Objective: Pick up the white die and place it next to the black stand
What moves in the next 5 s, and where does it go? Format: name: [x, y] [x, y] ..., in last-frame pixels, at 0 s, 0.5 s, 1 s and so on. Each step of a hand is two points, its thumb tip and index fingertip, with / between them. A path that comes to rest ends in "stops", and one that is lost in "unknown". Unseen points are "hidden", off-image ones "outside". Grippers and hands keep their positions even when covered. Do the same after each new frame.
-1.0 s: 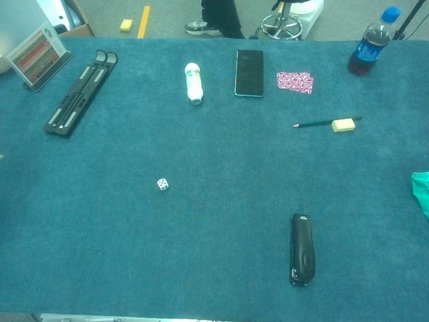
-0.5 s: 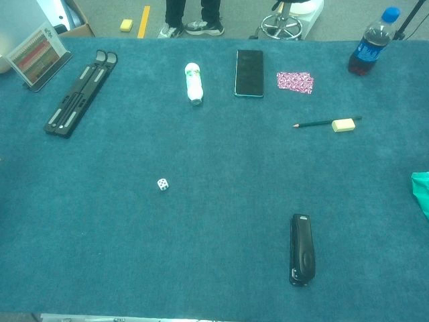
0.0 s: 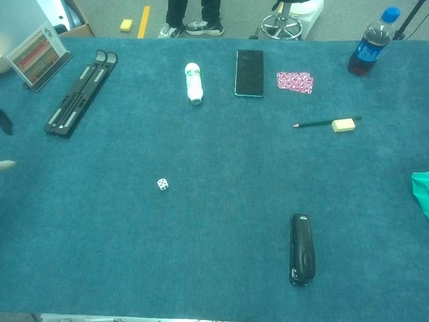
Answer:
five-fingered robot hand: [14, 163]/[11, 134] [71, 169]/[76, 138] [113, 176]/[119, 146] [129, 182]/[133, 154] [138, 188]/[141, 162] [143, 189]/[148, 163] [151, 193]/[154, 169] [154, 198]/[157, 175] [159, 191]/[160, 176] [164, 186]/[163, 178] [167, 188]/[165, 181]

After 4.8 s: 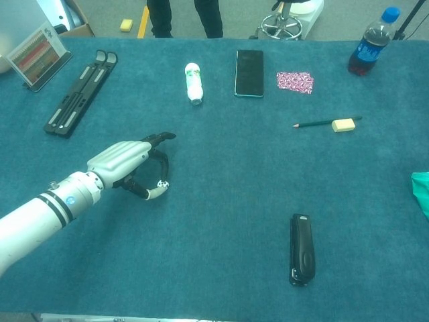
white die: [163, 184] [163, 184] [163, 184] [163, 185] [159, 181] [133, 153] [88, 125] [107, 125] [115, 105] [109, 102] [107, 103]
five-fingered robot hand: [166, 187]/[164, 180] [167, 189]/[166, 181] [165, 190]/[166, 182] [163, 191]/[166, 183] [160, 185]/[161, 177] [135, 157]/[134, 149] [90, 131]/[88, 121] [86, 121]/[78, 91] [76, 121]/[71, 80] [51, 135]/[50, 99] [31, 134]/[30, 101]

